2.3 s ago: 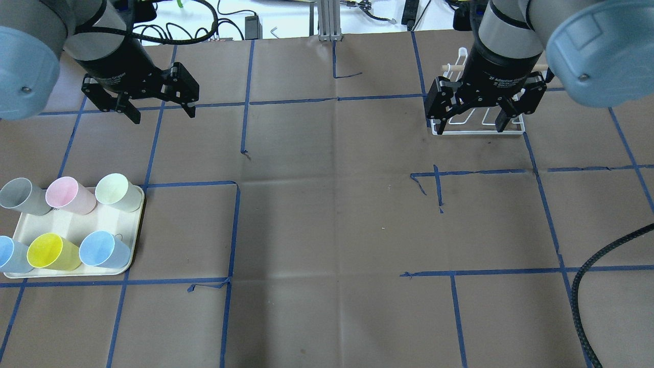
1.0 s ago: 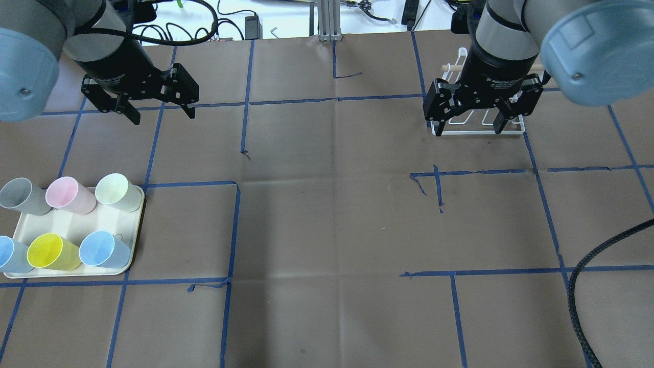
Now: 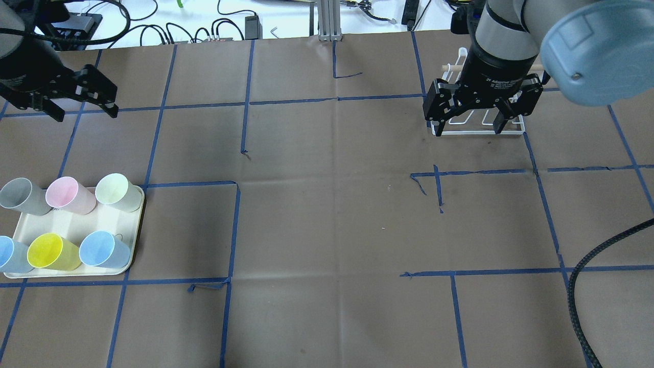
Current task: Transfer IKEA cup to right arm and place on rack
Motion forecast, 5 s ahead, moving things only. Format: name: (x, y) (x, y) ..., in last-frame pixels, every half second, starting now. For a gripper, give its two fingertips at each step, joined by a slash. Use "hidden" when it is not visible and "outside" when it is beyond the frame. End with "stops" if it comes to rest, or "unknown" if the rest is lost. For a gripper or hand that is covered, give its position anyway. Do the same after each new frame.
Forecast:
pale white cup: (119, 192) (119, 192) (119, 192) (119, 192) (119, 192) (119, 192) (119, 192) (112, 194) (92, 178) (72, 141) (105, 100)
robot's left gripper: (62, 119)/(112, 115) (28, 147)/(75, 144) (57, 165)/(99, 162) (90, 175)/(129, 174) (106, 178)/(142, 178) (109, 184)/(145, 182) (113, 193)/(146, 189) (120, 198)/(128, 197) (106, 180)/(107, 180) (78, 136)/(79, 136) (103, 98)/(105, 98)
robot's right gripper: (439, 133)/(492, 131) (439, 133)/(492, 131) (439, 133)/(492, 131) (439, 133)/(492, 131) (439, 133)/(492, 131) (438, 133)/(492, 131) (438, 133)/(491, 131) (434, 129)/(487, 128) (402, 97)/(449, 109) (378, 72)/(419, 93) (361, 62)/(395, 91)

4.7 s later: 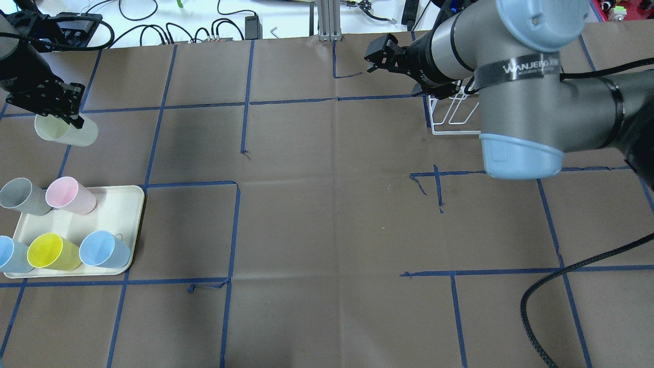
pale white cup: (66, 128) (123, 87) (177, 48) (212, 47) (245, 55) (277, 83) (287, 87) stops
robot's left gripper: (79, 124)/(80, 124) (125, 84)/(126, 84) (180, 50)/(181, 50) (216, 54)/(217, 54) (246, 75)/(247, 75) (278, 103)/(279, 103) (287, 107)/(288, 108) stops
robot's right gripper: (371, 68)/(410, 90) (360, 59)/(390, 92) (359, 64)/(372, 108) (362, 72)/(368, 116) (347, 62)/(355, 106) (324, 64)/(331, 110) (322, 59)/(328, 106) (311, 60)/(319, 107) (302, 57)/(311, 103) (293, 59)/(303, 104) (293, 61)/(302, 102)

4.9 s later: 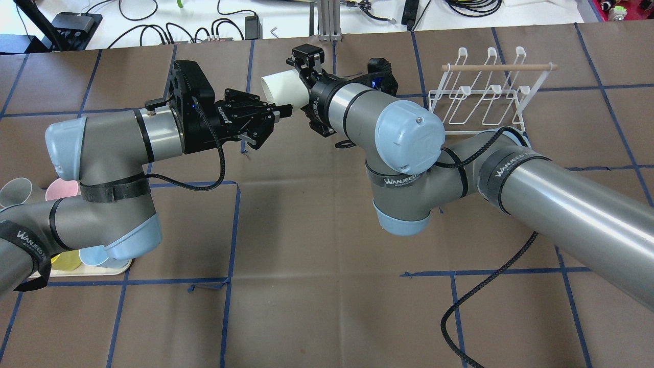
pale white cup: (289, 89) (289, 89) (288, 89) (296, 84) (306, 76) (327, 66) (394, 45) (447, 26) (463, 11) (466, 16) (465, 35)
robot's left gripper: (291, 108)/(291, 108) (291, 108)/(292, 108) (289, 105)/(293, 109) (273, 92)/(295, 120) (236, 81)/(261, 107) (180, 81)/(211, 95) (155, 91)/(194, 90) (156, 98)/(201, 94) (126, 122)/(179, 117) (107, 147)/(163, 143) (61, 189)/(113, 188)
robot's right gripper: (293, 61)/(302, 103) (292, 65)/(300, 98) (291, 66)/(299, 98) (292, 66)/(300, 98) (293, 64)/(301, 96) (332, 38)/(338, 70) (399, 12)/(412, 39) (449, 1)/(472, 18) outside outside (458, 13)/(485, 15)

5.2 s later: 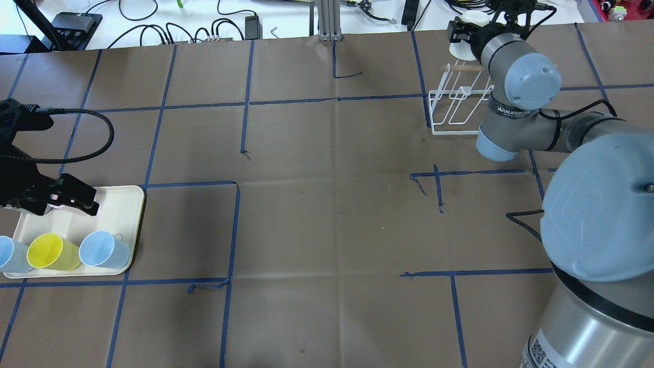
pale white cup: (465, 42) (456, 65) stops
light blue cup: (104, 250) (104, 250) (104, 250) (104, 250) (98, 246) (80, 233) (62, 220) (43, 176) (58, 102) (129, 39) (182, 13)
robot's left gripper: (47, 210)/(96, 210) (45, 229)/(90, 229) (72, 234)/(113, 233) (92, 247)/(131, 244) (96, 251)/(134, 249) (108, 251)/(125, 251) (95, 234)/(96, 234) (42, 176)/(43, 176) (61, 97)/(62, 97) (132, 27)/(133, 27) (182, 17)/(182, 17)
robot's right gripper: (458, 20)/(484, 22) (451, 30)/(485, 34) (452, 22)/(489, 26) outside outside (386, 2)/(417, 32) (370, 15)/(383, 57) (365, 21)/(369, 66) (368, 17)/(372, 63) (380, 14)/(379, 61) (370, 19)/(366, 67)

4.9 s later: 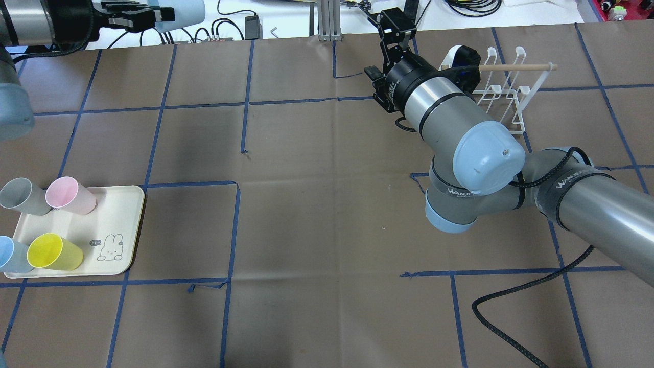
light blue cup: (177, 10) (225, 37) (271, 64) (287, 70) (297, 74) stops
robot's left gripper: (175, 14)/(176, 14) (224, 50)/(224, 51) (269, 79)/(269, 80) (284, 86)/(285, 87) (293, 89)/(294, 90) stops
robot's right gripper: (373, 18)/(369, 66) (361, 25)/(358, 73) (347, 42)/(344, 90) (342, 52)/(340, 100) (324, 51)/(322, 101) (315, 42)/(315, 92) (306, 46)/(307, 94) (303, 43)/(304, 92) (301, 48)/(302, 95) (299, 51)/(300, 95) (298, 54)/(299, 88)

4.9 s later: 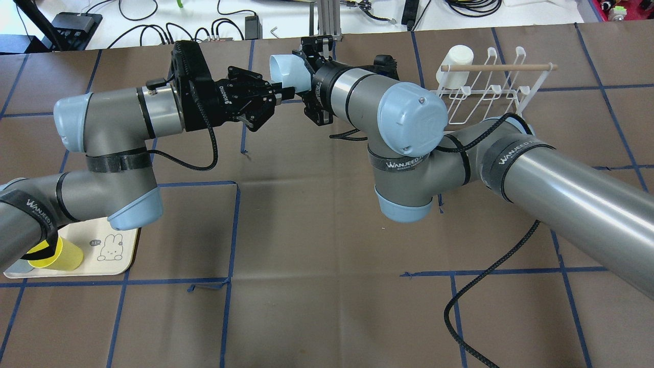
light blue cup: (294, 74) (294, 73) (294, 72) (305, 66) (364, 44) (447, 20) (522, 7) (539, 7) (534, 22) (530, 30) (528, 36)
robot's left gripper: (293, 88)/(294, 91) (289, 83)/(296, 94) (273, 71)/(289, 99) (210, 57)/(233, 81) (170, 59)/(199, 62) (165, 75)/(202, 66) (161, 99)/(206, 89) (147, 119)/(196, 110) (146, 124)/(195, 116) stops
robot's right gripper: (298, 54)/(299, 88) (298, 54)/(299, 88) (298, 52)/(299, 87) (308, 47)/(309, 82) (365, 19)/(373, 51) outside/(464, 15) outside outside (517, 18)/(546, 16) (513, 30)/(540, 28) (513, 32)/(541, 30)

